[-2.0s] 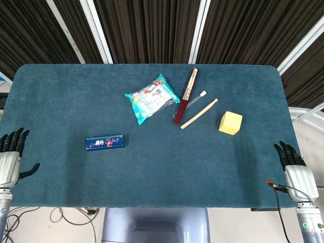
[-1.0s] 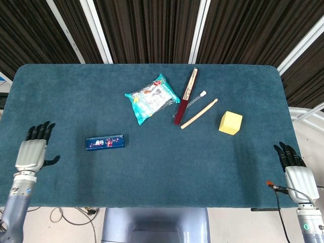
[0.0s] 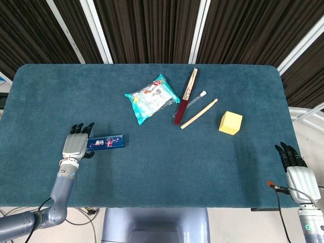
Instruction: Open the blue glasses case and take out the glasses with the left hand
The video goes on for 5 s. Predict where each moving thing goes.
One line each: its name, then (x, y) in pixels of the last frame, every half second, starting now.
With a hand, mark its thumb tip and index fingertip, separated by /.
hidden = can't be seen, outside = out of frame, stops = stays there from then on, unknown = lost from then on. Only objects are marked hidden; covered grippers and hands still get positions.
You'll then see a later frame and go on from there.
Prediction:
blue glasses case: (105, 142) (105, 142) (105, 142) (105, 142) (105, 142) (105, 142) (106, 142) (106, 142) (107, 139) (107, 134) (107, 134)
left hand: (94, 152)/(94, 123) (94, 151)/(94, 122) (93, 149)/(93, 120) (95, 149)/(96, 122) (97, 149)/(99, 123) (98, 148)/(100, 123) (98, 147)/(100, 124) (98, 145)/(101, 124) (100, 135)/(103, 115) (96, 127)/(97, 107) (89, 143)/(94, 120)

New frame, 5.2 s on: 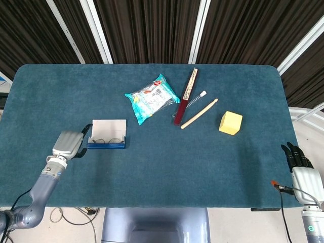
blue glasses case: (107, 134) (107, 134) (107, 135) (104, 144) (105, 156) (109, 159) (109, 160) (109, 164) (109, 169) stops
wire-rimmed glasses: (108, 142) (108, 142) (108, 142) (109, 148) (112, 155) (114, 155) (114, 156) (113, 158) (111, 161) stops
left hand: (86, 149)/(92, 125) (87, 155)/(94, 136) (88, 160)/(95, 142) (94, 170)/(102, 155) (108, 171)/(117, 154) (112, 157)/(122, 135) (107, 153)/(117, 132) (101, 158)/(109, 140) (92, 164)/(101, 147) (91, 166)/(98, 149) (99, 158)/(102, 144)

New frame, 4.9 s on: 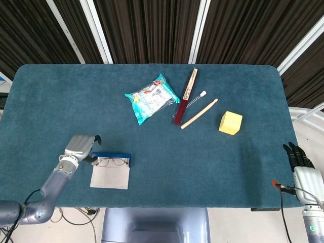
blue glasses case: (110, 171) (110, 171) (110, 171) (110, 171) (110, 170) (108, 168) (102, 158) (93, 150) (90, 150) (90, 146) (90, 146)
wire-rimmed glasses: (111, 162) (111, 162) (111, 162) (111, 162) (111, 161) (110, 159) (103, 149) (94, 146) (89, 157) stops
left hand: (97, 157)/(100, 144) (107, 158)/(110, 146) (110, 158)/(112, 148) (110, 158)/(112, 150) (109, 158)/(111, 152) (108, 156)/(109, 150) (100, 147)/(101, 141) (91, 139)/(92, 133) (87, 140)/(88, 132) (87, 142)/(88, 126) (87, 148)/(88, 136)

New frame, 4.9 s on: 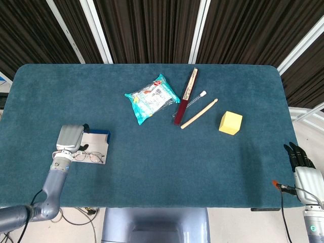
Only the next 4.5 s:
wire-rimmed glasses: (88, 156) (88, 156) (88, 156) (88, 156) (88, 156) (88, 157) (94, 157) (115, 155) (130, 155) (131, 155)
left hand: (88, 145)/(89, 132) (85, 157)/(86, 148) (85, 157)/(85, 151) (87, 157)/(88, 151) (89, 156)/(90, 152) (89, 156)/(89, 153) (95, 155)/(95, 153) (115, 153)/(115, 150) (128, 153)/(129, 143) (124, 154)/(128, 134)

